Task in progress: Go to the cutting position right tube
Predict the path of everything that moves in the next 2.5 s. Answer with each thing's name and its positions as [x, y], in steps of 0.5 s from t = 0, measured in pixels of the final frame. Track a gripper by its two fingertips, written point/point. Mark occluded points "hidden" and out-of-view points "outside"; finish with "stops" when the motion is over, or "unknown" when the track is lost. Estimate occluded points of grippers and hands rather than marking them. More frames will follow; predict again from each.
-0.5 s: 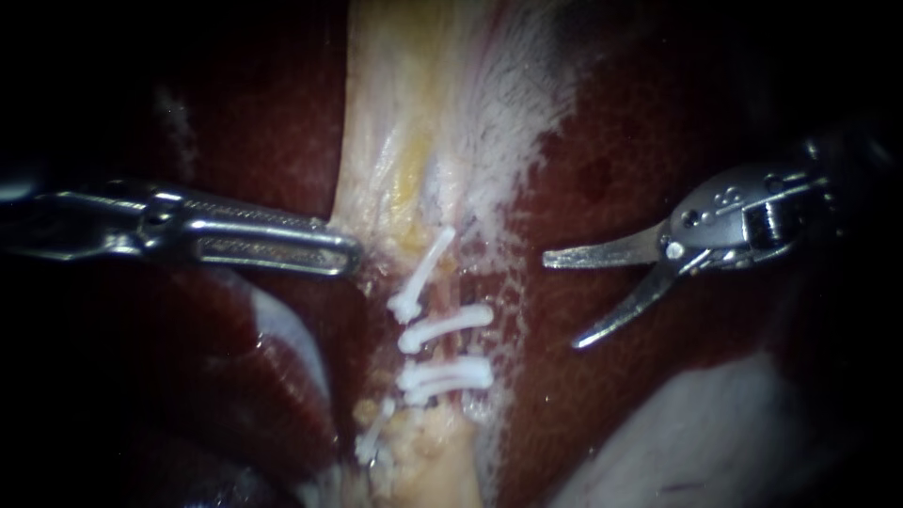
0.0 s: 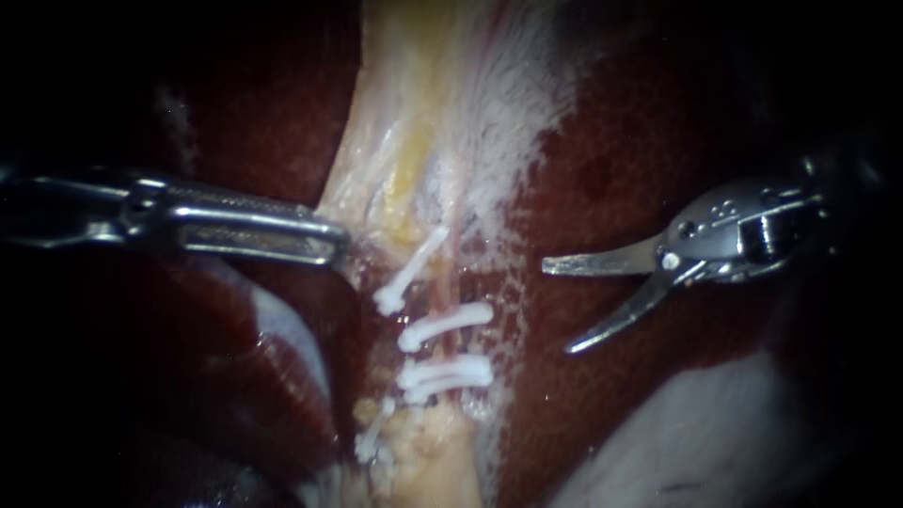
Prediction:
pale yellowish gallbladder tissue: [399, 137] [364, 147] stops
left gripper: [347, 237]/[340, 261] [275, 182]/[268, 210] [268, 185]/[261, 216] stops
right gripper: [543, 265]/[569, 350] [502, 310]/[515, 389] [473, 325]/[488, 397] [449, 344]/[449, 394] [420, 359]/[412, 390] [402, 368]/[391, 385]

